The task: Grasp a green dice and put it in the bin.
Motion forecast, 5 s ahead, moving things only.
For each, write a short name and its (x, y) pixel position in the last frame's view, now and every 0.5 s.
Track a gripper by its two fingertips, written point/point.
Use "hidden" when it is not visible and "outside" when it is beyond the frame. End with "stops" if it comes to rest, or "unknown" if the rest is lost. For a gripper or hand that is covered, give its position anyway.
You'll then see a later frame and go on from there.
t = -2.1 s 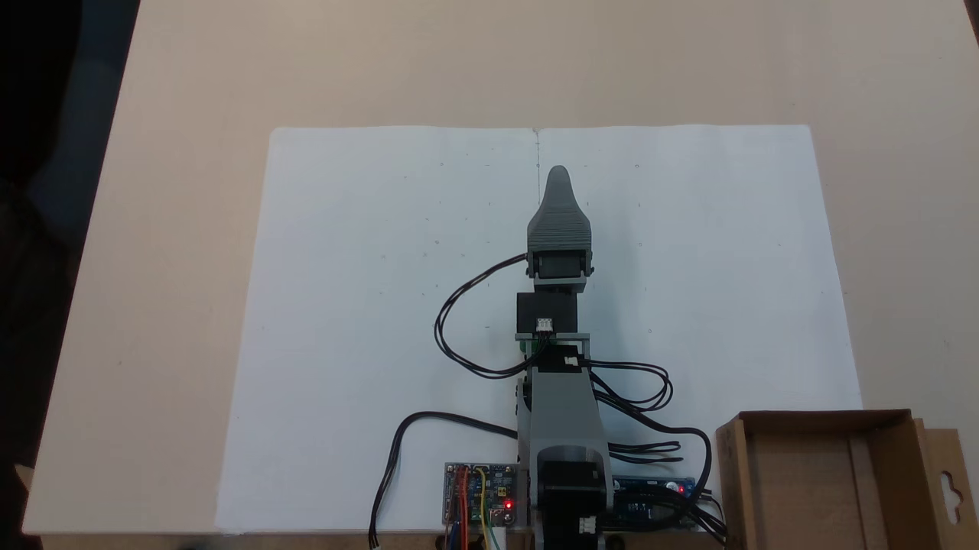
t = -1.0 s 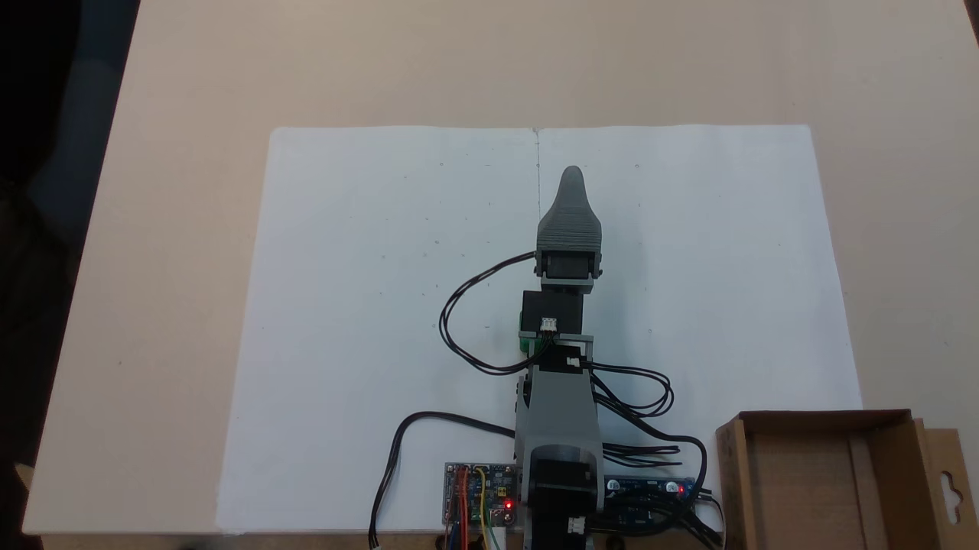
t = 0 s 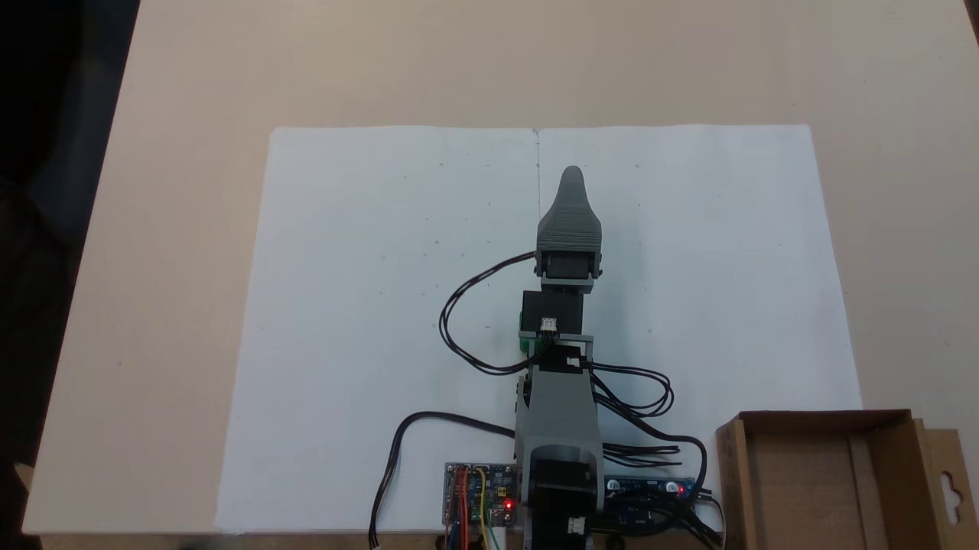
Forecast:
gray robot gripper: (572, 167)/(571, 179) (571, 167)/(569, 179) (564, 125)/(563, 139) (560, 136)/(560, 150) (558, 186)/(558, 203) (555, 243)/(555, 281) (551, 293)/(551, 336) (549, 298)/(550, 341) (547, 302)/(549, 346) stops

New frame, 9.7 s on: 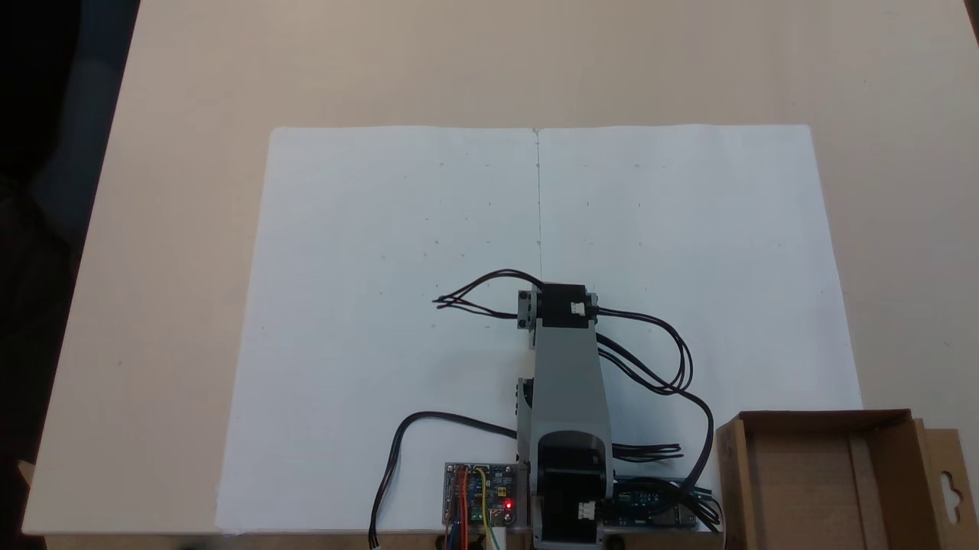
green dice: hidden hidden hidden hidden hidden (851, 487) (843, 506) (834, 530) stops
gray robot gripper: (555, 322)/(555, 356) (678, 344)/(665, 366) (801, 365)/(774, 376) (898, 390)/(858, 391) (889, 432)/(844, 429) (880, 474)/(830, 466) (838, 340)/(798, 349) (788, 162)/(760, 192) (697, 176)/(680, 201) (606, 190)/(600, 210) (568, 189)/(566, 206)

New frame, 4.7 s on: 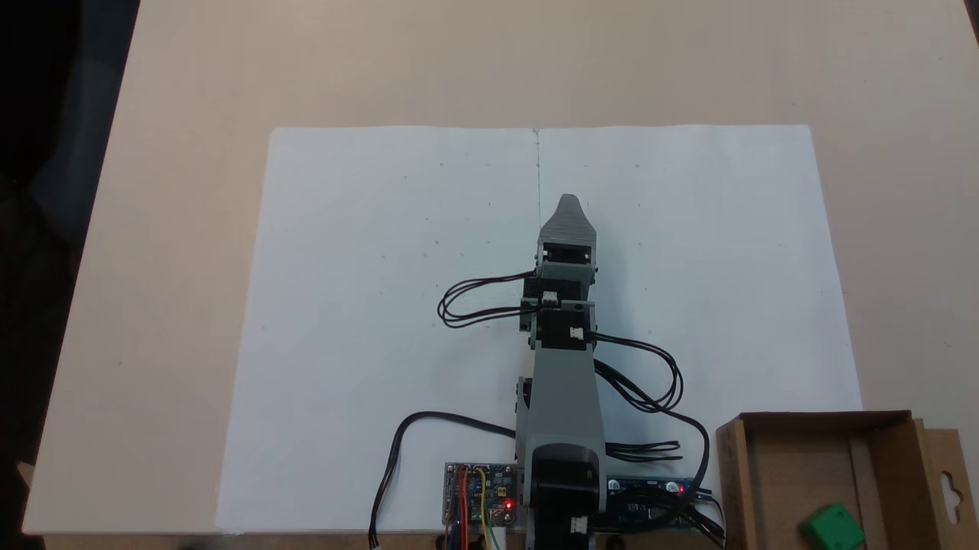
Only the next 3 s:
gray robot gripper: (569, 196)/(568, 214) (567, 185)/(566, 201) (566, 174)/(564, 188) (563, 168)/(562, 180) (559, 167)/(559, 180) stops

